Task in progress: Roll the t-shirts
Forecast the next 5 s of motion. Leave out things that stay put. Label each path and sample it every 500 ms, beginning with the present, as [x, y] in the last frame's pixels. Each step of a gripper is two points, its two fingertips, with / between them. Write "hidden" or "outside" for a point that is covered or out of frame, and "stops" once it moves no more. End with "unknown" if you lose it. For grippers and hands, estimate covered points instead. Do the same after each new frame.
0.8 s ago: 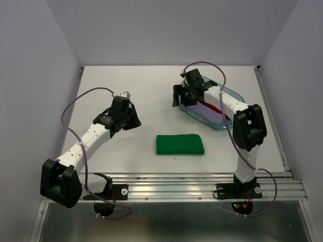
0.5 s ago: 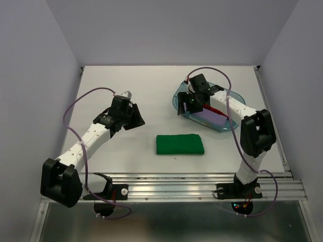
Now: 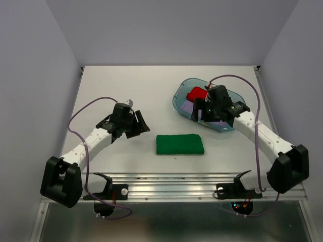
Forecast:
green rolled t-shirt: [180, 144] [179, 144] [178, 145] [175, 145] [176, 145] [175, 144] [174, 144] [174, 143] [174, 137] [179, 114] [194, 106]
robot's left gripper: [140, 133]/[150, 129] [148, 139]/[157, 135] [146, 145]/[157, 140] [149, 149]/[158, 145] [157, 146]/[158, 146] [157, 144]/[157, 144] [155, 144]/[155, 144] [156, 144]/[156, 144] [157, 139]/[157, 139] [161, 113]/[161, 113] [179, 91]/[179, 91]
robot's right gripper: [190, 118]/[204, 118] [197, 143]/[208, 146] [192, 146]/[197, 147] [189, 147]/[194, 148] [189, 147]/[195, 148] [188, 143]/[202, 147] [188, 147]/[199, 153] [190, 147]/[194, 149] [191, 140]/[191, 140] [195, 120]/[195, 120] [214, 104]/[215, 104]

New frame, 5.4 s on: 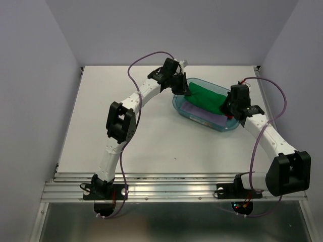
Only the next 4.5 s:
green rolled t-shirt: [206, 99] [203, 108] [203, 110] stops
robot's left gripper: [190, 94]/[190, 94] [188, 104]/[188, 104] [187, 106]/[187, 106] [187, 107]/[187, 107] [182, 105]/[190, 105] [185, 96]/[189, 96] [195, 98]/[195, 98] [193, 103]/[193, 103] [189, 87]/[192, 87] [160, 89]/[170, 89]
robot's right gripper: [222, 108]/[222, 108] [220, 120]/[220, 120] [220, 122]/[220, 122] [219, 122]/[221, 123] [219, 120]/[231, 124] [222, 111]/[224, 112] [219, 119]/[220, 119] [219, 118]/[221, 119] [219, 101]/[236, 107] [221, 104]/[239, 107]

